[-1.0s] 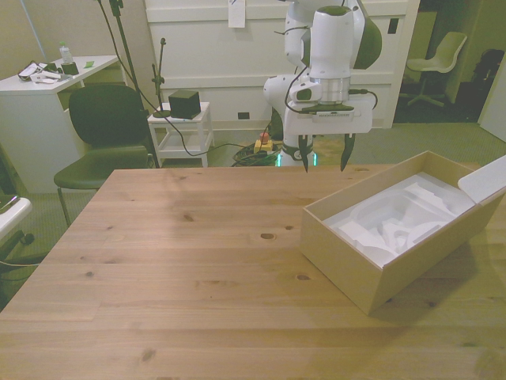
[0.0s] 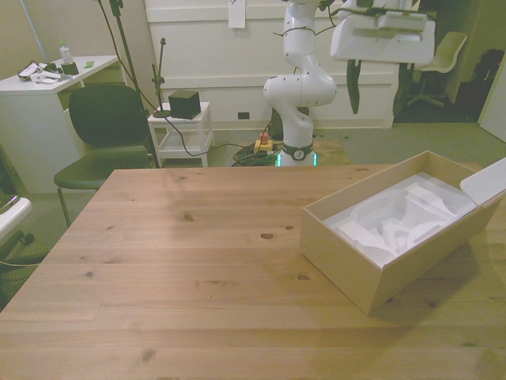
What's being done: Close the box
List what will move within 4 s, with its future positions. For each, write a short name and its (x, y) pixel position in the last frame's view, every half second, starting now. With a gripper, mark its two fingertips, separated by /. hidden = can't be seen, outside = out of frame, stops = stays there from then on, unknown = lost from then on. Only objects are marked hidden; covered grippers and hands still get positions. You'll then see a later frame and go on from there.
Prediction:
brown cardboard box with hinged lid: (402, 224) (402, 224) (402, 224) (402, 224) (402, 225) (402, 226) (402, 224) (407, 213) (398, 222)
gripper: (360, 109)/(396, 111) (427, 64)/(461, 73) (483, 41)/outside outside outside outside outside (491, 99)/outside (446, 84)/(485, 90)

